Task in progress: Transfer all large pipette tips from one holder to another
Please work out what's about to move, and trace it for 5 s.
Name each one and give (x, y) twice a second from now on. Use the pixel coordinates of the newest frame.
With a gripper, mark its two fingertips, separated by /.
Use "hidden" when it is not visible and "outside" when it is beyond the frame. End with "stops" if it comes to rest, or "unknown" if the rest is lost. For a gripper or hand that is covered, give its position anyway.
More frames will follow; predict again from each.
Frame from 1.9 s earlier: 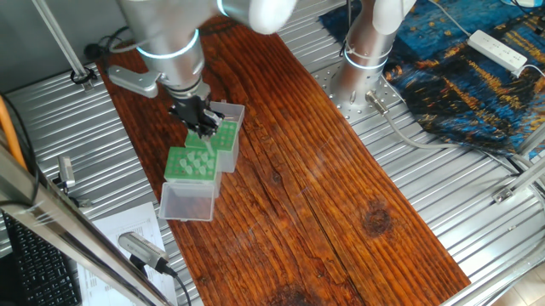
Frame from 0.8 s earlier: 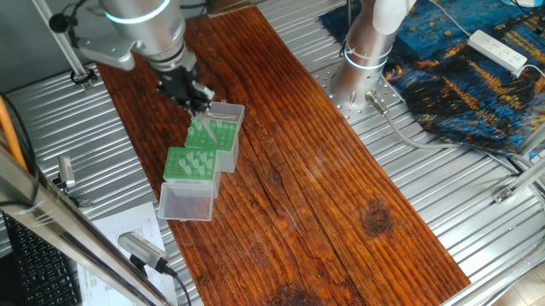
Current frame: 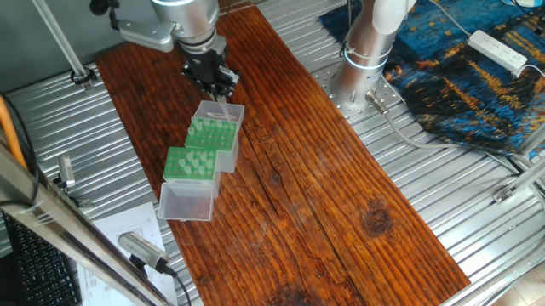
clear large pipette tip: (225, 109) (223, 108) (222, 109) (223, 110) (224, 109) (225, 110) (226, 111) (227, 120) (231, 129) (233, 135) (233, 135)
gripper: (220, 98)/(217, 97) (217, 97)/(214, 96) (216, 97)/(213, 96) (219, 97)/(216, 96) (219, 97)/(216, 97) (222, 98)/(218, 97) (221, 99)/(218, 99) (221, 101)/(216, 100) (221, 105)/(213, 104) (209, 126)/(201, 124) (203, 142)/(196, 139)

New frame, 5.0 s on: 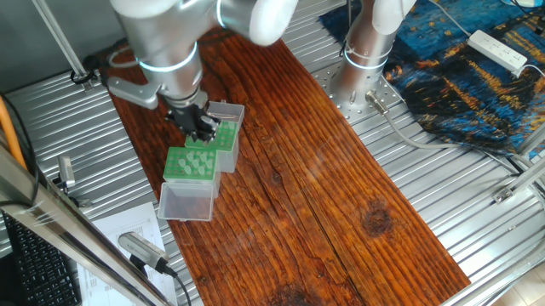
gripper: (203, 142)/(196, 139) (200, 149)/(193, 147) (206, 151)/(199, 148) (205, 155)/(198, 152) (206, 153)/(199, 151) (208, 154)/(201, 152) (208, 155)/(201, 153) (208, 157)/(201, 155) (208, 157)/(201, 155) (206, 157)/(202, 155) (205, 151)/(201, 150)

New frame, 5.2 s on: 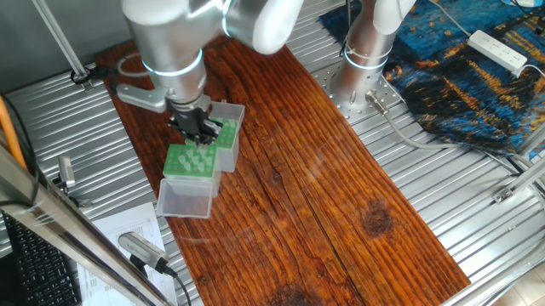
clear large pipette tip: (206, 157) (199, 155) (195, 149) (196, 135) (204, 124) (207, 117) (206, 113) (208, 111) (210, 110) (208, 110) (205, 112)
gripper: (203, 146)/(199, 145) (196, 144)/(192, 143) (190, 137)/(186, 136) (190, 123)/(187, 122) (195, 110)/(191, 110) (204, 101)/(200, 100) (202, 99)/(198, 99) (203, 98)/(200, 97) (204, 97)/(201, 96) (203, 97)/(199, 97) (199, 98)/(196, 98)

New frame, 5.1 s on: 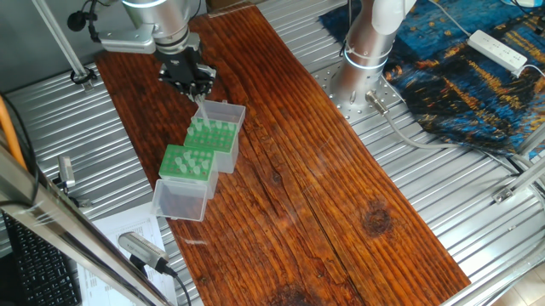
clear large pipette tip: (204, 112) (203, 112) (202, 111) (203, 112) (204, 113) (206, 116) (211, 129) (214, 137) stops
gripper: (199, 98)/(196, 98) (199, 97)/(195, 97) (197, 98)/(193, 98) (198, 98)/(194, 98) (202, 98)/(198, 98) (200, 100)/(196, 100) (200, 100)/(196, 100) (201, 102)/(193, 101) (198, 116)/(191, 116) (204, 140)/(196, 139) (207, 143)/(199, 142)

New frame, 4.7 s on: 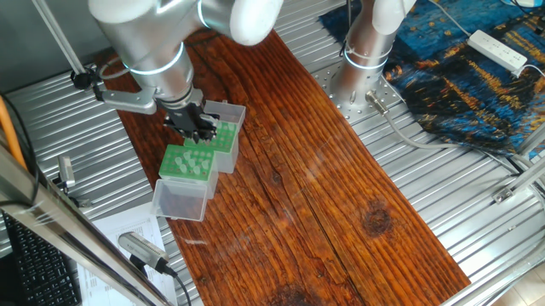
gripper: (206, 142)/(198, 141) (205, 146)/(198, 144) (207, 154)/(199, 152) (207, 158)/(200, 156) (210, 159)/(203, 157) (210, 162)/(203, 160) (210, 164)/(203, 161) (210, 165)/(203, 163) (208, 164)/(205, 163) (206, 164)/(203, 163) (205, 155)/(202, 154)

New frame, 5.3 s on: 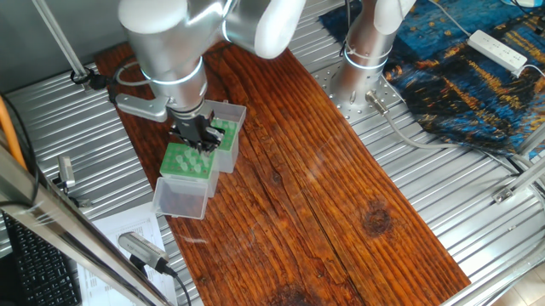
clear large pipette tip: (209, 165) (205, 162) (204, 158) (202, 153) (200, 146) (202, 137) (210, 126) (214, 117) (215, 112) stops
gripper: (205, 153)/(202, 152) (202, 151)/(198, 150) (201, 146)/(198, 145) (198, 139)/(194, 139) (194, 130)/(190, 130) (196, 120)/(193, 120) (206, 108)/(202, 107) (213, 101)/(209, 101) (212, 96)/(208, 96) stops

